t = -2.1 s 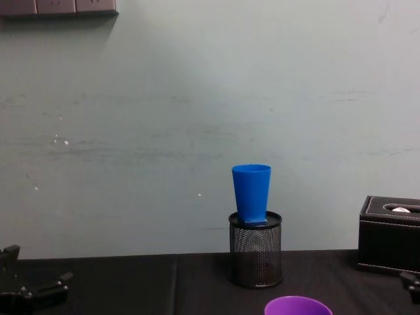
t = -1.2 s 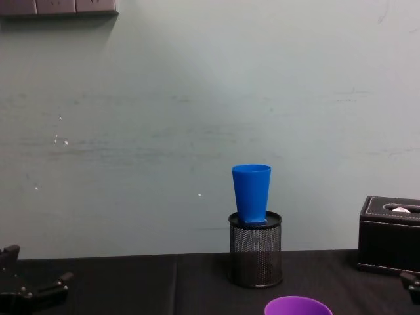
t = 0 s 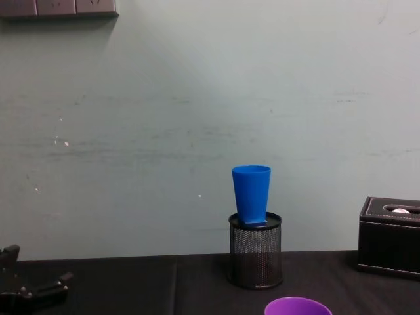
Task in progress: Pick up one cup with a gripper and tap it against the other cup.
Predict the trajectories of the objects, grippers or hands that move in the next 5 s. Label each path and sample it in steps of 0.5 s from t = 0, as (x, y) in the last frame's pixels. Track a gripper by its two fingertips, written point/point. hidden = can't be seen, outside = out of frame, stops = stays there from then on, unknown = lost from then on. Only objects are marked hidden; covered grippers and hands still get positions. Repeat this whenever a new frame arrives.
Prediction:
purple plastic cup: (298, 313) (298, 313) (298, 313) (298, 313) (297, 312) (299, 305) (302, 264) (298, 202) (295, 193) stops
right gripper: outside (351, 314)/(375, 314) (299, 314)/(327, 306) (273, 314)/(304, 306) (270, 314)/(296, 307) (270, 306)/(293, 301) (270, 255)/(293, 237) (266, 183)/(291, 174) (263, 173)/(287, 166) stops

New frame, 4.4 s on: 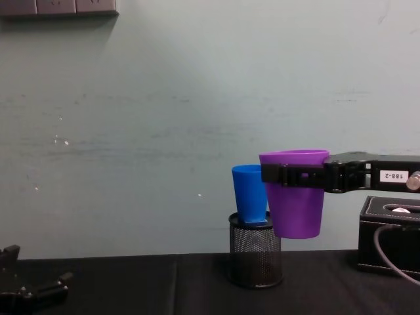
purple plastic cup: (295, 193) (295, 193) (295, 193) (295, 193) (295, 193) (295, 193) (295, 193) (295, 193) (295, 193) (290, 191) (275, 186)
right gripper: (263, 173)/(287, 166) (263, 173)/(287, 166) (263, 173)/(287, 166) (263, 173)/(287, 166) (263, 173)/(287, 166) (263, 173)/(287, 166) (263, 173)/(287, 166) (263, 173)/(287, 166) (263, 173)/(287, 166) (259, 172)/(282, 165) (247, 167)/(269, 161)

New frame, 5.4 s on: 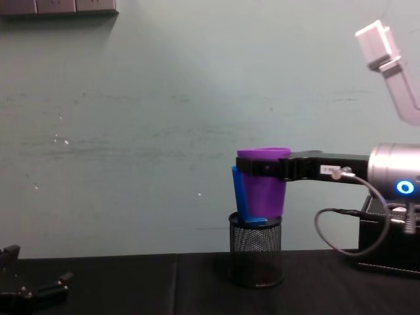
purple plastic cup: (264, 182) (260, 177) (257, 171) (254, 166) (256, 162) (255, 160) stops
right gripper: (238, 164)/(258, 159) (235, 160)/(255, 155) (232, 156)/(252, 151) (230, 151)/(249, 147) (232, 148)/(251, 143) (232, 145)/(251, 141) stops

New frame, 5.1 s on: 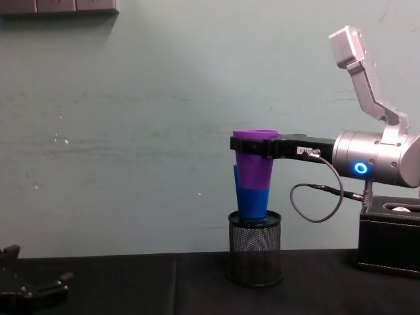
purple plastic cup: (255, 158) (255, 158) (255, 158) (254, 158) (256, 159) (266, 163) (296, 208) (309, 266) (310, 281) (311, 296) (311, 304)
right gripper: (232, 143)/(251, 138) (232, 143)/(251, 138) (232, 143)/(251, 138) (231, 143)/(250, 138) (232, 142)/(252, 138) (241, 143)/(262, 140) (268, 188)/(290, 180) (279, 251)/(301, 236) (280, 275)/(302, 258) (281, 298)/(303, 279) (281, 309)/(304, 289)

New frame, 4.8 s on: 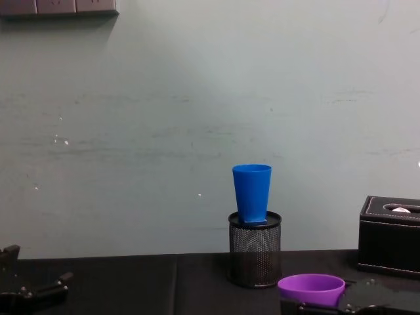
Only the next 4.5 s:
purple plastic cup: (311, 303) (311, 305) (311, 306) (313, 308) (315, 310) stops
right gripper: (282, 308)/(304, 289) (281, 310)/(304, 291) (281, 310)/(305, 290) (280, 307)/(308, 282) (284, 300)/(317, 273) (306, 281)/(347, 258) (329, 261)/(377, 243) (347, 245)/(400, 230) stops

